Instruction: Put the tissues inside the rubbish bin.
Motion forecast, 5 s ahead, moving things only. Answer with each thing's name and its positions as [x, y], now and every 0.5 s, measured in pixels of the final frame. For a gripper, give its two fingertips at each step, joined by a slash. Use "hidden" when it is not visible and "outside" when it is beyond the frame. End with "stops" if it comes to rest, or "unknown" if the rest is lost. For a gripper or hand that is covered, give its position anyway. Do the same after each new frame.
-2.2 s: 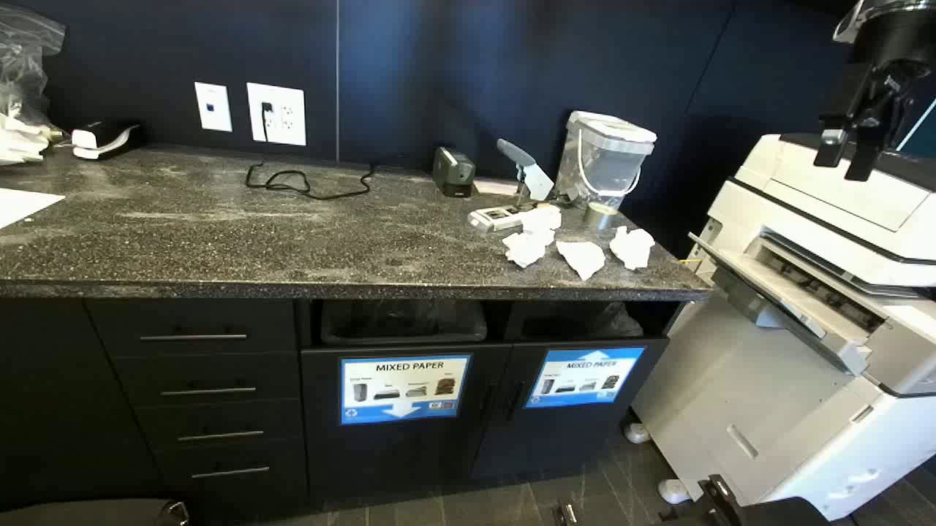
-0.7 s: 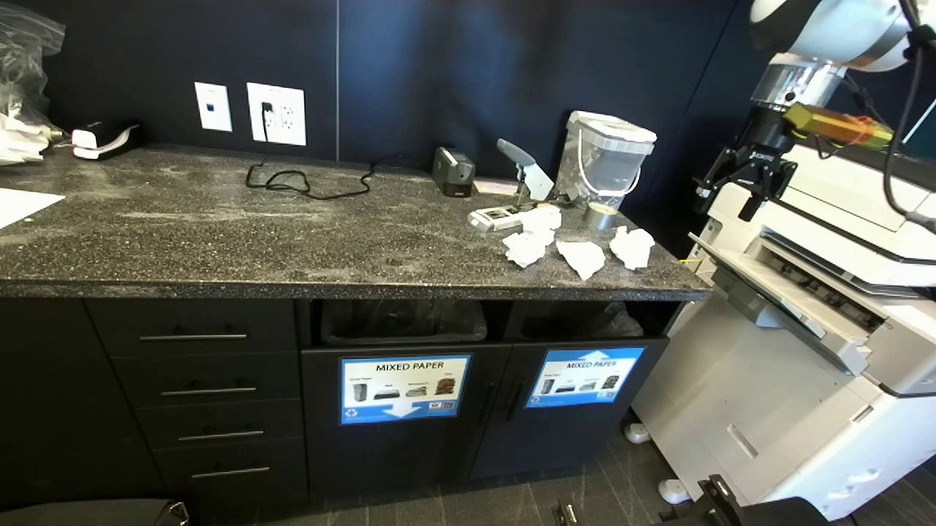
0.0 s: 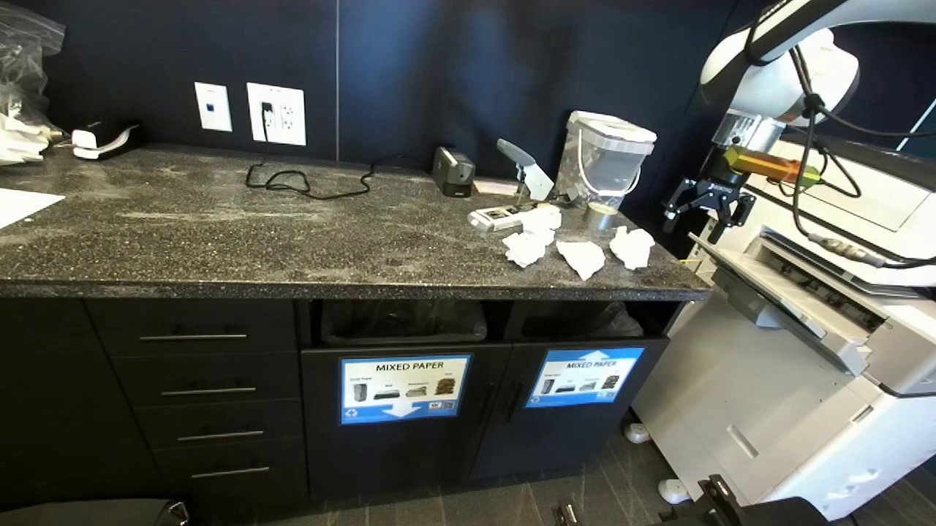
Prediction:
crumpled white tissue: [632, 247] [632, 247] [632, 247] [632, 247] [632, 247] [630, 248] [626, 246] [624, 250] [623, 256] [629, 263] [635, 280]
gripper: [712, 241]/[670, 232] [695, 243]/[656, 233] [679, 240]/[642, 228] [658, 246]/[624, 233] [649, 261]/[615, 249] [638, 263]/[617, 256] [627, 260]/[623, 259] [624, 264]/[621, 263] [626, 270]/[622, 269] [637, 278]/[634, 278] [643, 297]/[640, 297]

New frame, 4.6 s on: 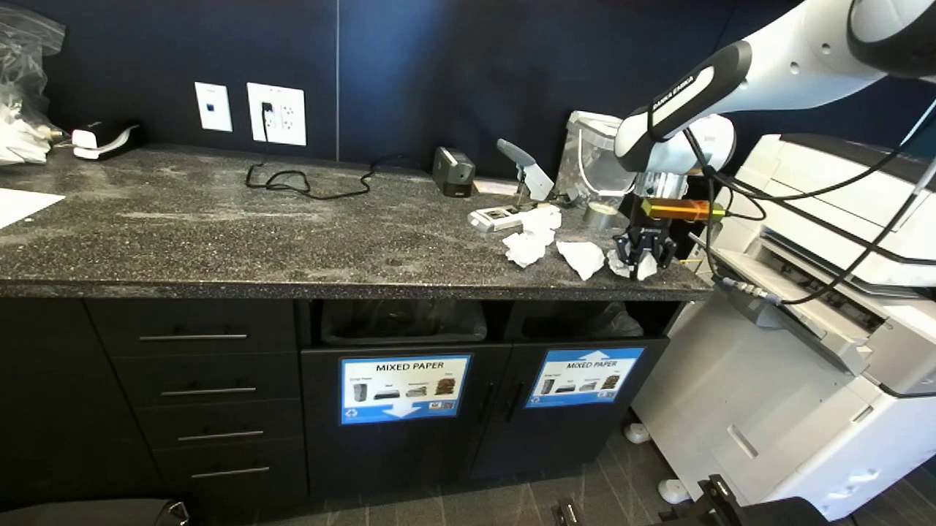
crumpled white tissue: [630, 264] [636, 284] [612, 299] [591, 317] [583, 336] [585, 339] [584, 327] hidden hidden hidden hidden
gripper: [639, 280]/[635, 280] [642, 302]/[638, 302] [619, 321]/[615, 320] [582, 330]/[578, 329] [588, 360]/[585, 360] [584, 361]/[581, 361] [579, 340]/[576, 339] [576, 332]/[573, 331] [576, 333]/[566, 331] [579, 334]/[552, 326] [588, 333]/[556, 327]

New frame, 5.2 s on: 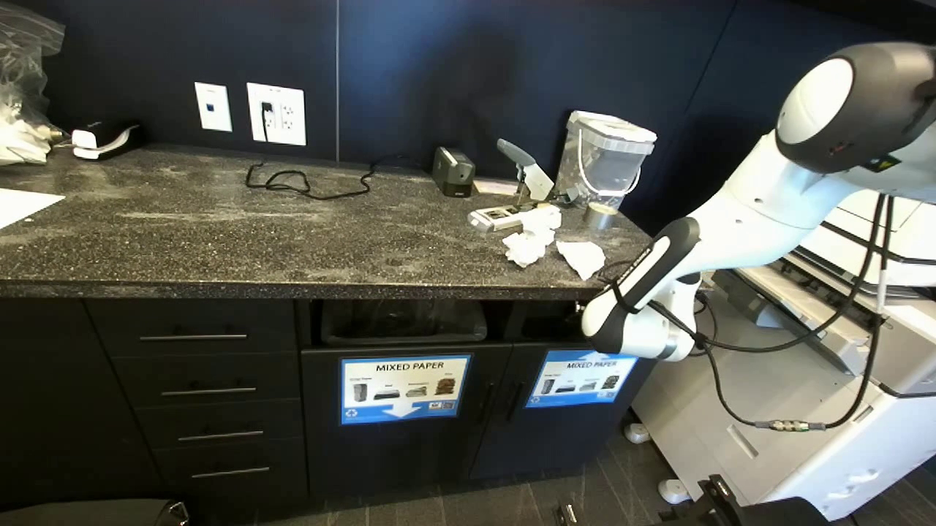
gripper: [599, 327]/[566, 322] [612, 321]/[579, 319] [644, 287]/[610, 285] [639, 224]/[603, 220] [604, 221]/[562, 211] [566, 228]/[526, 211] [542, 246]/[508, 228] [544, 262]/[512, 245] [550, 267]/[520, 249] [548, 267]/[526, 255] [538, 263]/[533, 260]

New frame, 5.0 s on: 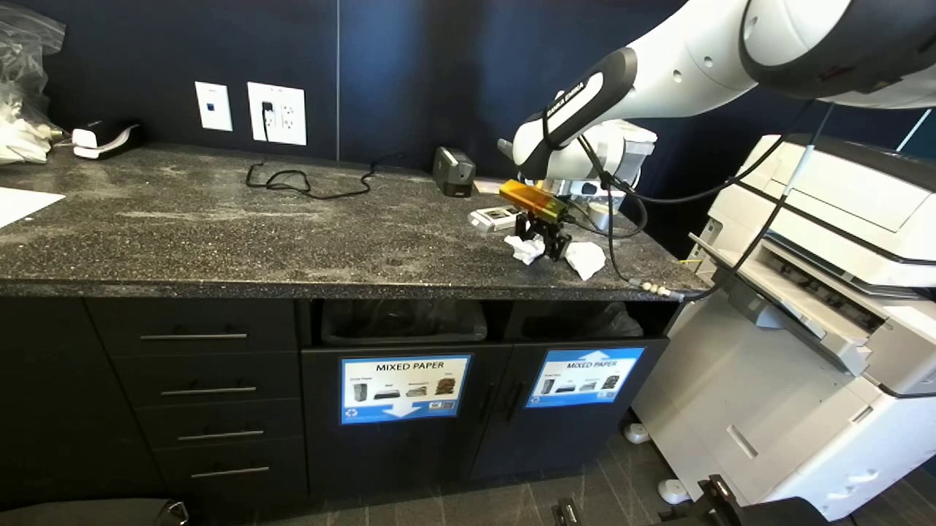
crumpled white tissue: [526, 248] [528, 252] [534, 254] [541, 260] [553, 271] [566, 283] [568, 287] [577, 324] [580, 345] [576, 347] [577, 339]
gripper: [538, 263]/[533, 260] [537, 267]/[532, 265] [539, 267]/[534, 266] [539, 271]/[534, 271] [558, 287]/[553, 288] [564, 292]/[559, 292] [561, 292]/[556, 293] [568, 323]/[563, 323] [574, 343]/[569, 344] [564, 344]/[560, 345] [572, 329]/[567, 329]

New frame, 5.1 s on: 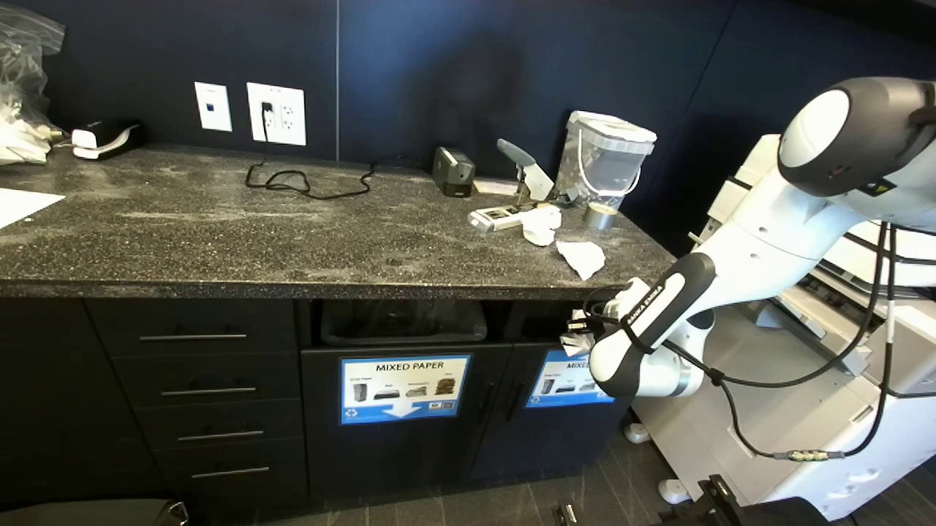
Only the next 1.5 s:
crumpled white tissue: [578, 338] [565, 333] [562, 331] [551, 327]
gripper: [572, 328]/[567, 328] [561, 324]/[556, 325] [558, 320]/[552, 320] [568, 319]/[544, 321]

